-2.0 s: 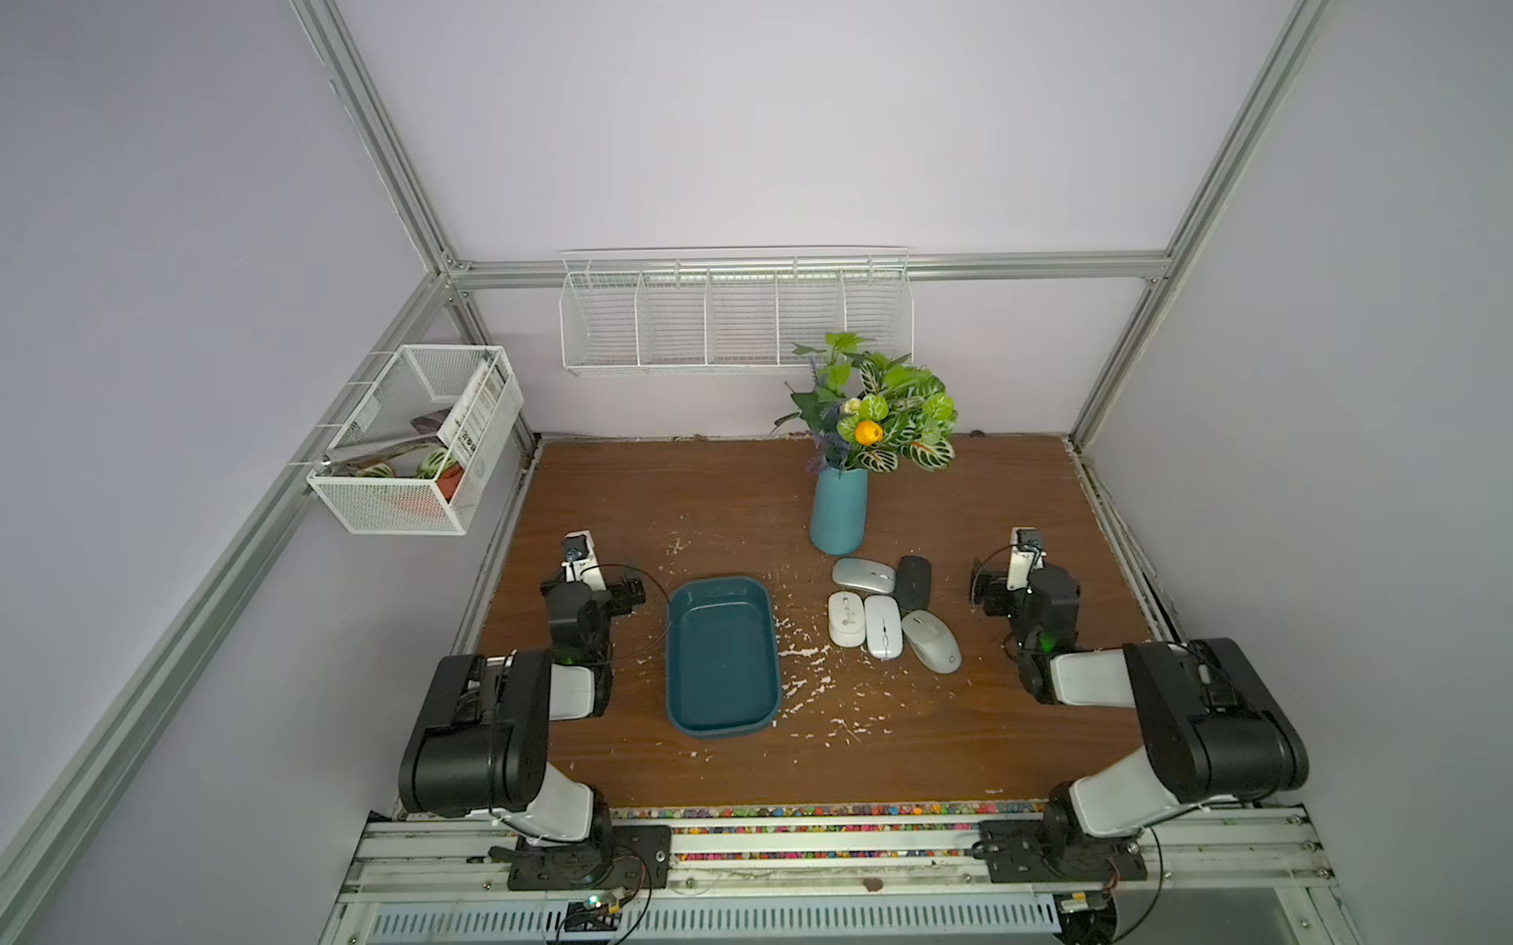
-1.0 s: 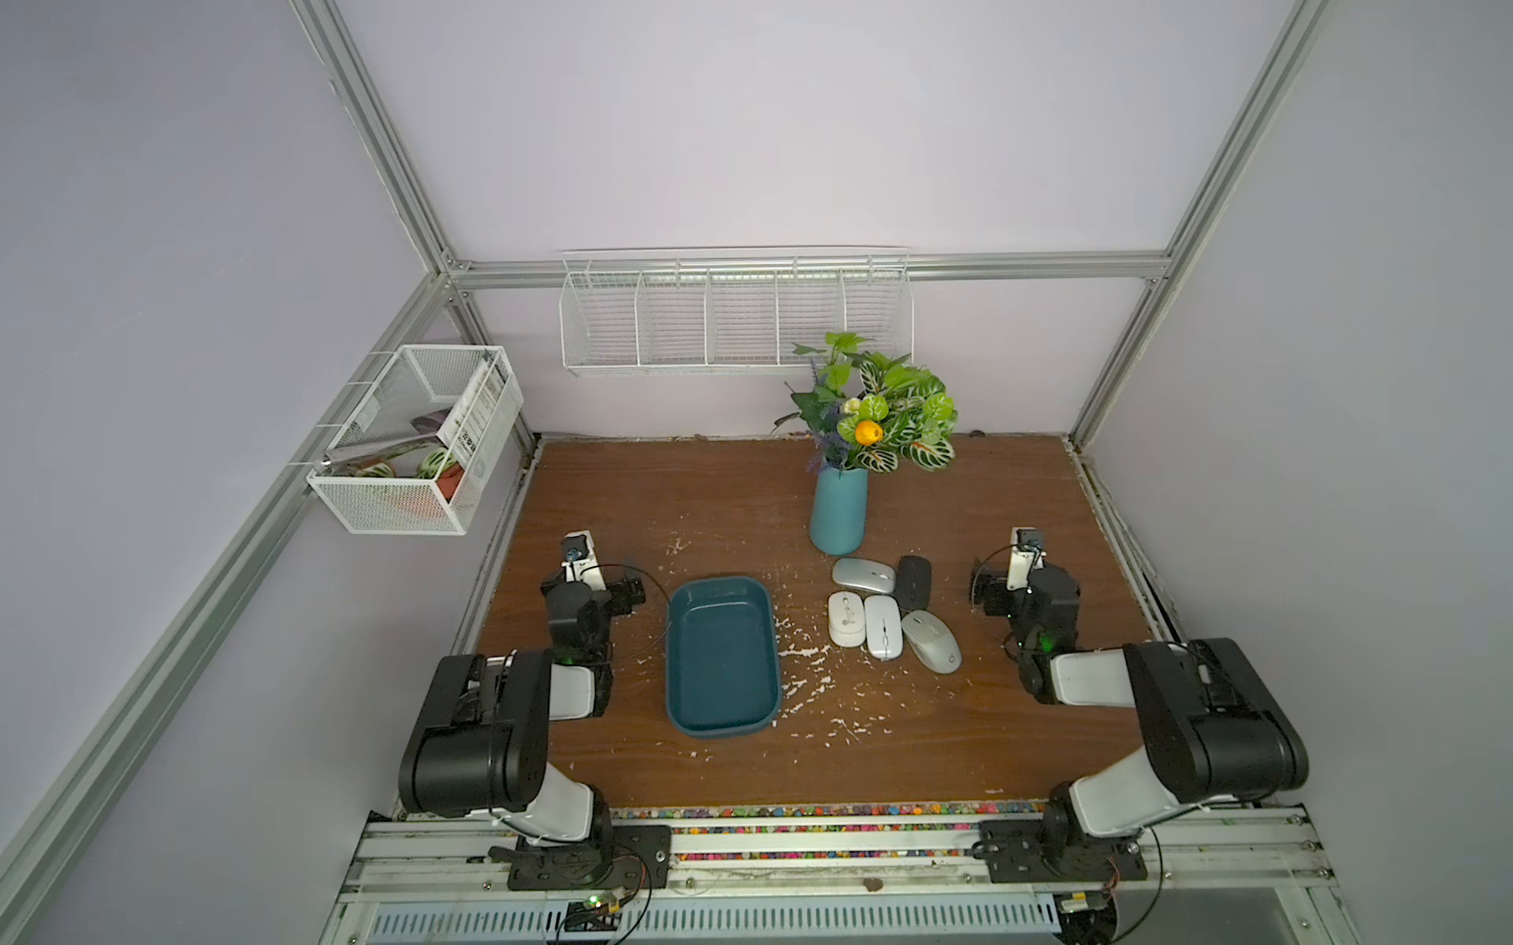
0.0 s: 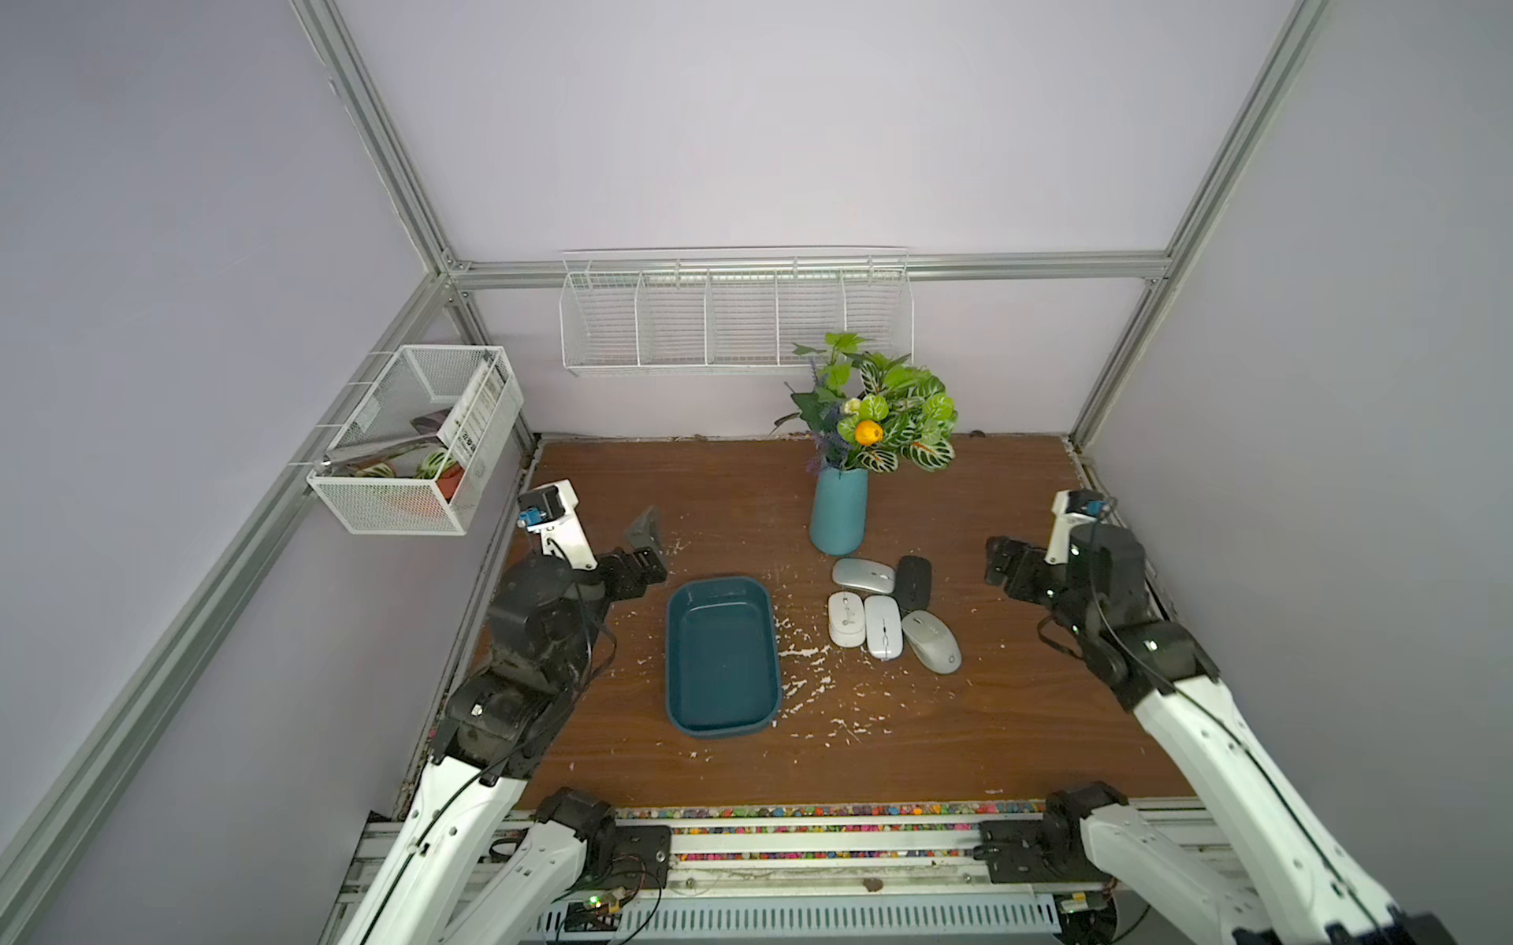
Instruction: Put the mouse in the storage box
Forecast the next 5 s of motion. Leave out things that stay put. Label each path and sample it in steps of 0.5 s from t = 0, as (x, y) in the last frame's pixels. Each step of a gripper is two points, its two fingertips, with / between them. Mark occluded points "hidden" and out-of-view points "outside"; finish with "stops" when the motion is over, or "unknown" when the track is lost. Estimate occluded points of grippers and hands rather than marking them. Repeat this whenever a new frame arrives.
grey computer mouse: (931, 640) (931, 640) (931, 640) (933, 639) (934, 638) (928, 621) (922, 604) (873, 613) (796, 639) (752, 651) (753, 643)
robot's left gripper: (584, 527)/(654, 513) (596, 607)/(665, 596) (599, 611)/(667, 602) (602, 612)/(670, 603) (606, 612)/(673, 603) (606, 612)/(673, 603) (612, 612)/(678, 606) (636, 605)/(698, 609) (667, 608)/(721, 627) (673, 605)/(726, 624) (693, 617)/(740, 643)
robot's right gripper: (994, 543)/(1050, 560) (926, 658)/(986, 659) (917, 667)/(975, 663) (909, 652)/(961, 647) (915, 645)/(953, 643) (918, 643)/(955, 641) (919, 627)/(958, 624) (869, 634)/(905, 614) (783, 666)/(809, 627) (752, 671)/(773, 626) (750, 660)/(773, 613)

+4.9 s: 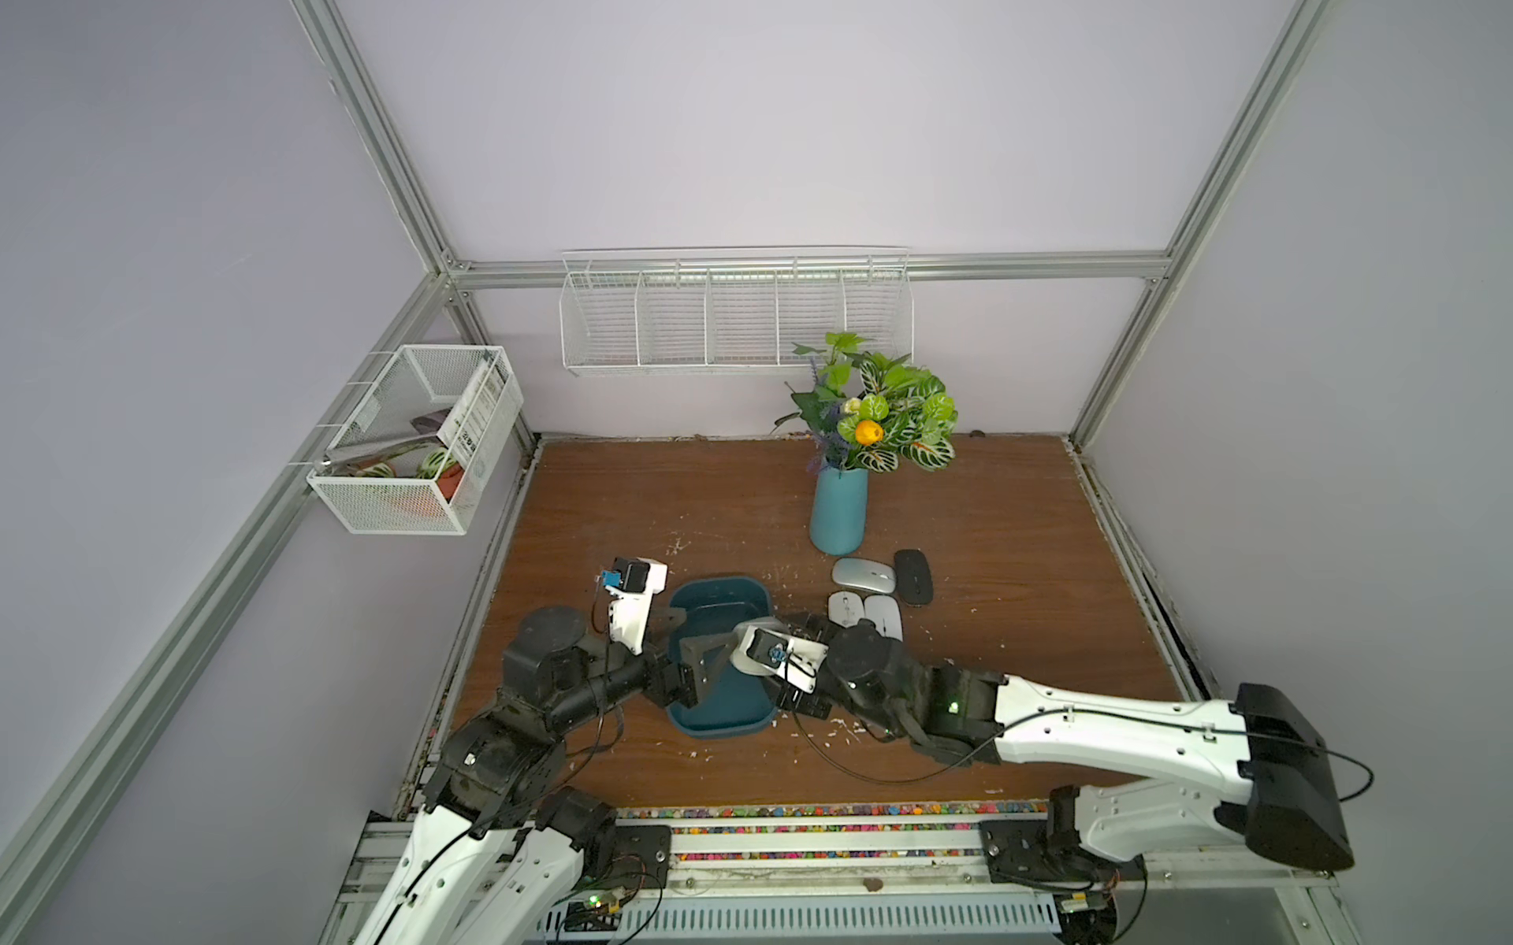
grey computer mouse: (756, 645) (741, 635) (730, 624) (723, 621) (719, 621) (719, 612) (714, 612) (722, 612) stops
robot's left gripper: (687, 613)/(736, 638) (705, 621)/(750, 645) (711, 620)/(742, 635) (723, 624)/(741, 635) (718, 626)/(737, 635) (718, 608)/(739, 607) (715, 610)/(733, 601) (729, 605)/(745, 597) (711, 608)/(743, 592) (680, 598)/(719, 581) (642, 571)/(687, 561)
robot's right gripper: (753, 662)/(776, 616) (733, 656)/(754, 608) (723, 647)/(743, 601) (717, 647)/(739, 599) (731, 658)/(765, 593) (839, 615)/(892, 577) (848, 623)/(901, 589) (848, 623)/(901, 589) (848, 625)/(902, 591) (849, 622)/(903, 590) (884, 606)/(937, 599)

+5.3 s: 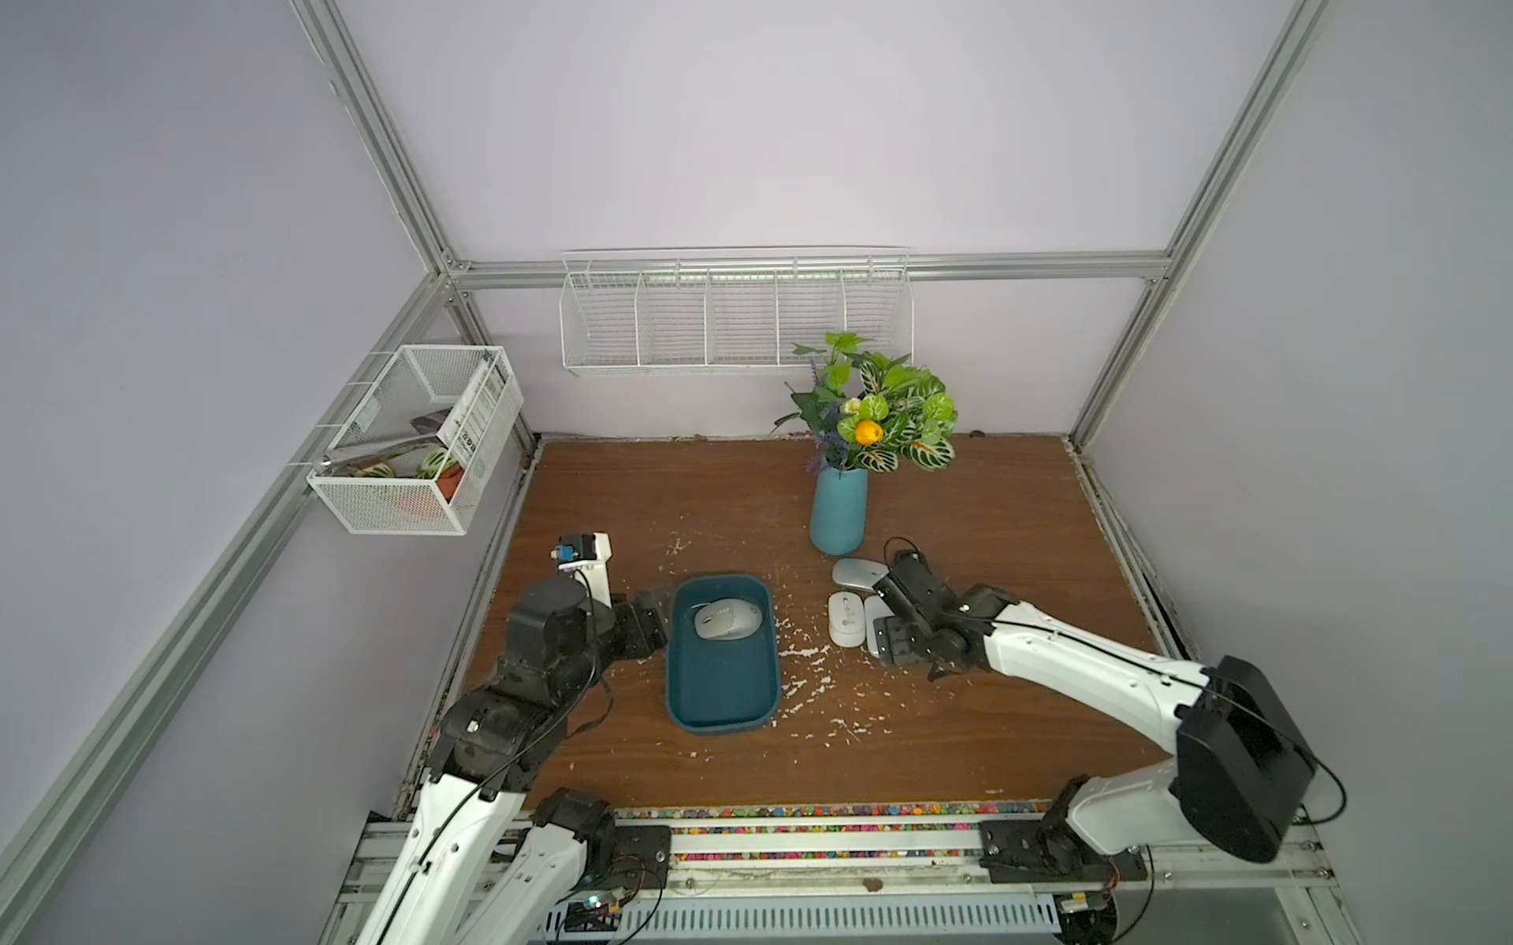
slim white computer mouse: (882, 626) hidden hidden hidden (886, 632) (878, 639) (830, 642) (811, 678) stops
robot's left gripper: (626, 596)/(673, 589) (623, 606)/(670, 600) (624, 607)/(671, 602) (624, 607)/(671, 602) (625, 608)/(672, 602) (641, 608)/(686, 606) (682, 607)/(719, 613) (729, 627)/(754, 631) (769, 649)/(791, 653) (800, 670)/(818, 673) (810, 674)/(819, 675)
robot's right gripper: (884, 636)/(937, 632) (864, 646)/(915, 643) (859, 642)/(909, 644) (861, 626)/(905, 631) (865, 624)/(898, 627) (861, 633)/(894, 631) (819, 668)/(843, 638) (803, 698)/(820, 659) stops

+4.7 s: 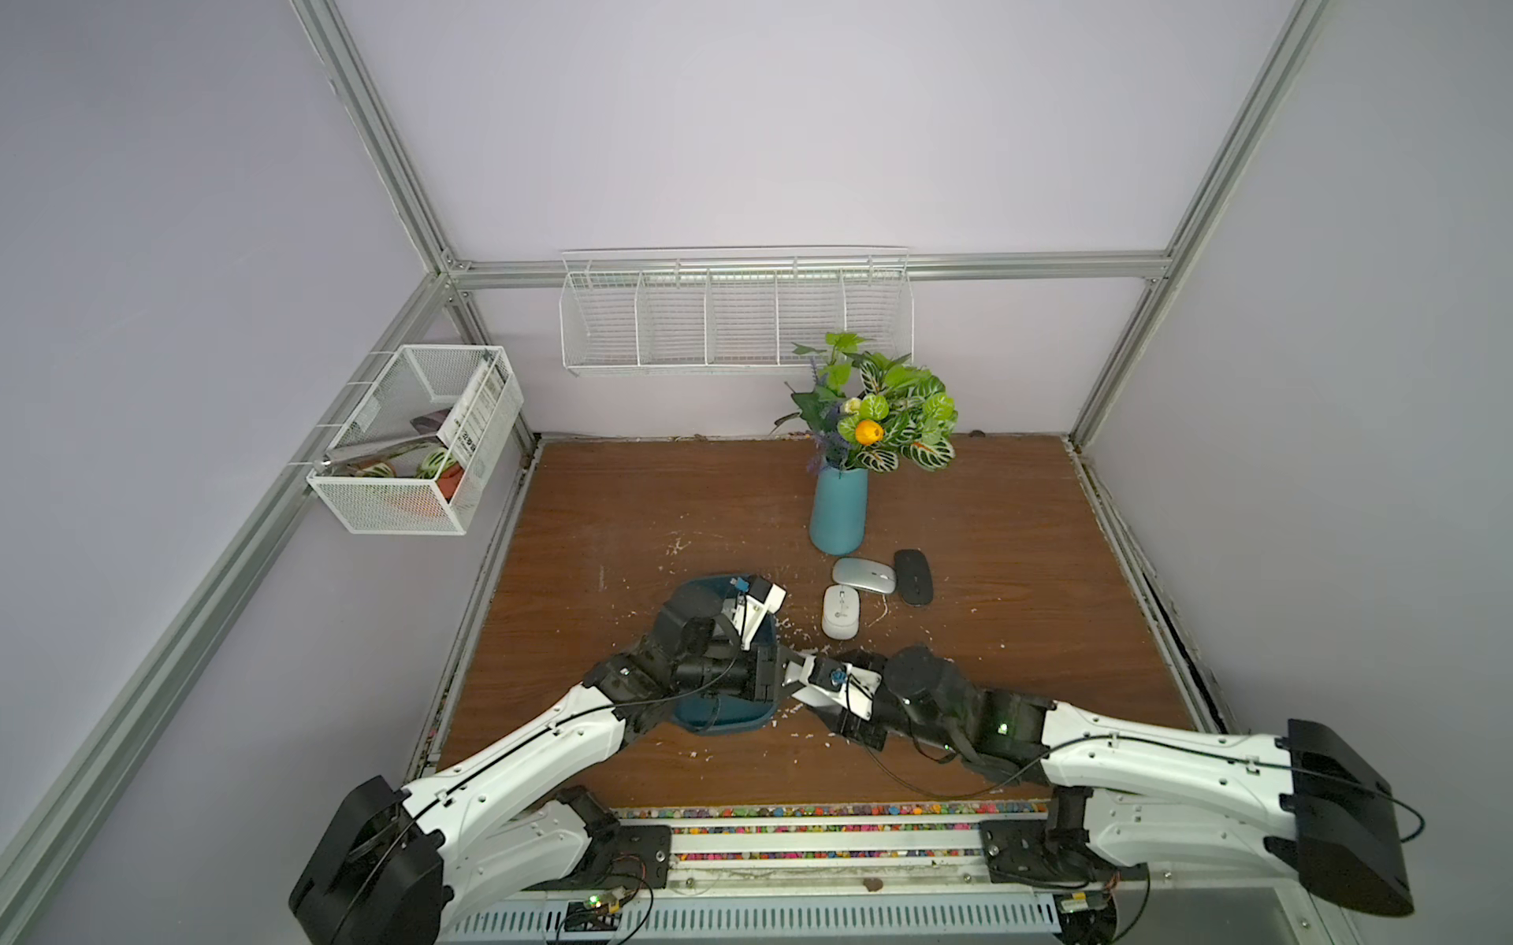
slim white computer mouse: (811, 678) (809, 678) (726, 638) (724, 645) (728, 646) (732, 654) stops
robot's left gripper: (806, 673)/(820, 675) (810, 673)/(819, 674) (717, 631)/(728, 627) (720, 645)/(732, 639) (724, 636)/(735, 629) (706, 649)/(736, 631) (682, 638)/(720, 619) (671, 609)/(711, 595) stops
robot's right gripper: (805, 701)/(821, 661) (803, 706)/(823, 654) (802, 698)/(831, 640) (803, 689)/(836, 634) (805, 686)/(838, 631) (805, 686)/(839, 631) (810, 675)/(848, 624) (932, 592)/(984, 597) (908, 575)/(952, 585) stops

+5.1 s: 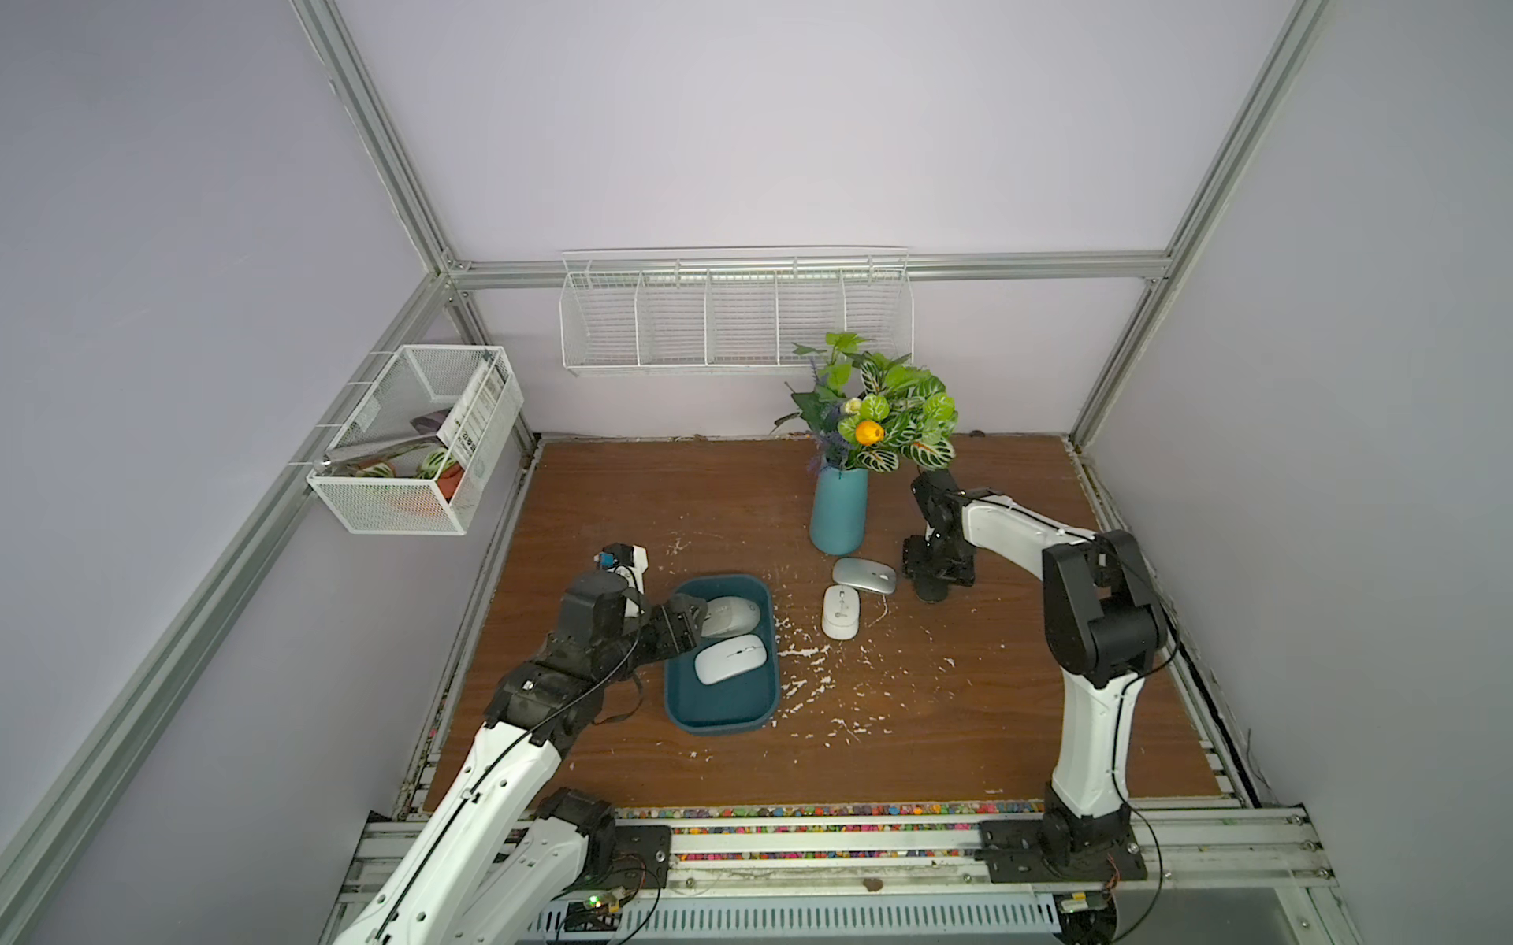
black computer mouse: (927, 574) (936, 584) (915, 617) (829, 669) (806, 683) (806, 683) (806, 683) (794, 679) (725, 644) (714, 678) (729, 687)
robot's left gripper: (664, 617)/(705, 606) (666, 617)/(706, 606) (685, 615)/(722, 609) (716, 618)/(745, 619) (757, 646)/(781, 645) (794, 671)/(817, 673) (815, 692)/(830, 693) (813, 686)/(824, 686) (715, 638)/(729, 634) (720, 686)/(733, 680) (737, 684)/(749, 678)
robot's right gripper: (911, 573)/(949, 580) (923, 581)/(955, 587) (934, 584)/(968, 588) (818, 687)/(838, 652) (805, 713)/(817, 671) (806, 714)/(819, 672) (806, 713)/(819, 671) (802, 720)/(824, 653) stops

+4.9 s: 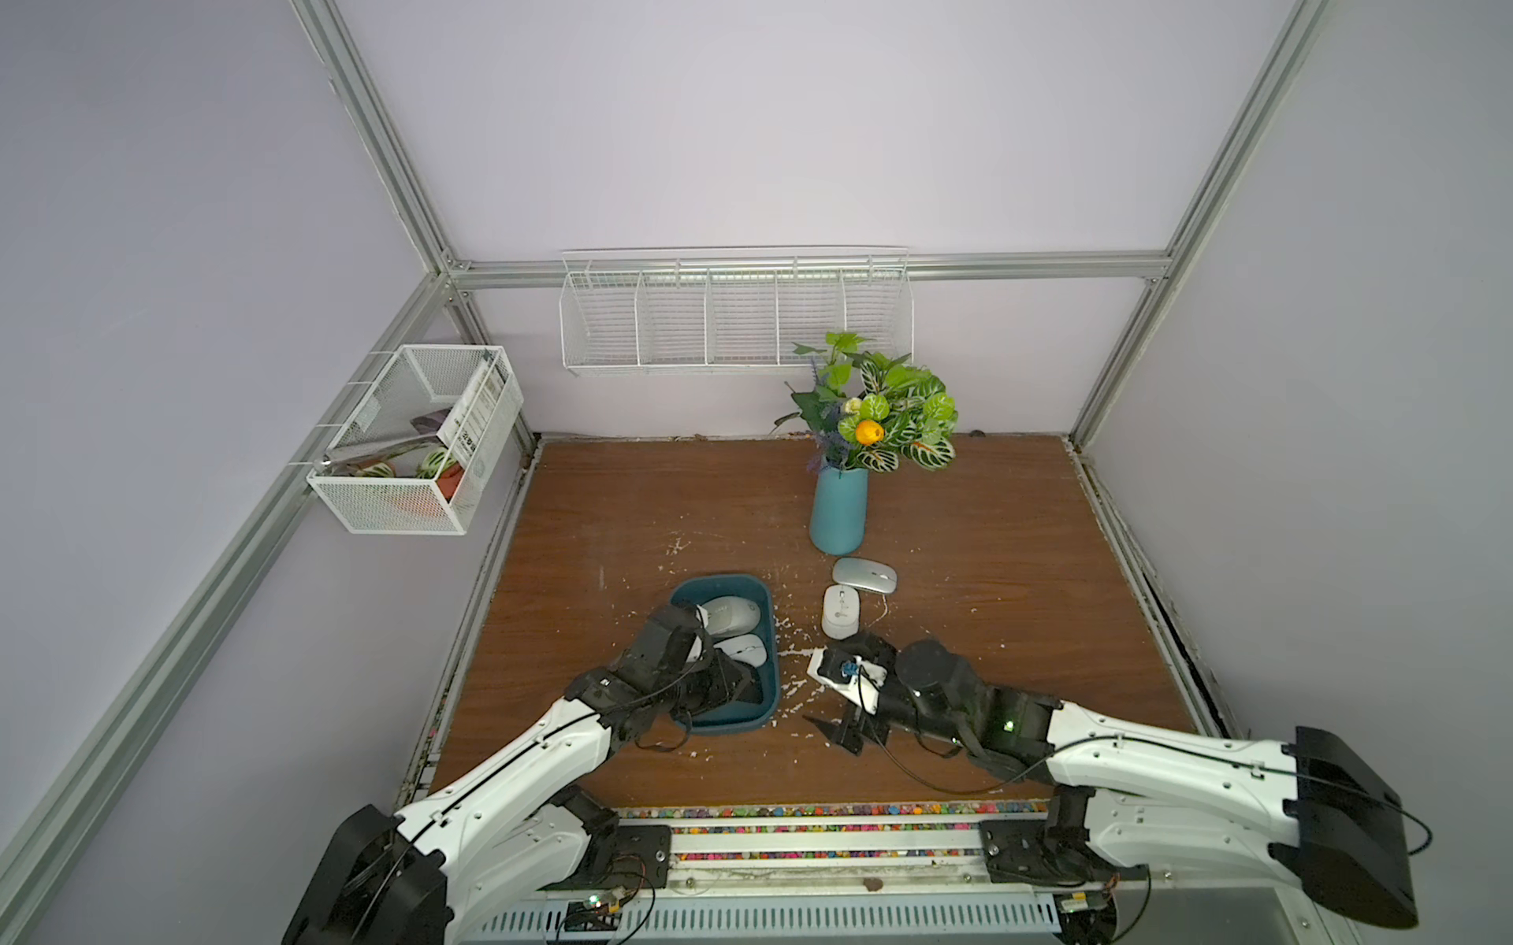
small white computer mouse: (842, 612) (842, 612) (842, 612) (842, 612) hidden hidden hidden hidden (801, 619) (813, 671) (811, 673)
robot's left gripper: (735, 683)/(748, 677) (719, 691)/(753, 675) (687, 675)/(728, 658) (679, 641)/(720, 628) (672, 646)/(715, 634) (672, 647)/(715, 634) (672, 647)/(715, 634) (673, 647)/(715, 634) (692, 647)/(735, 639) (759, 658)/(789, 657) (791, 674)/(816, 674)
robot's right gripper: (801, 712)/(827, 645) (801, 712)/(827, 645) (802, 706)/(830, 642) (857, 603)/(914, 599) (819, 610)/(875, 613) (817, 619)/(864, 623) (820, 614)/(861, 619) (822, 611)/(856, 614) (793, 636)/(824, 613) (807, 693)/(825, 653) (803, 699)/(818, 657)

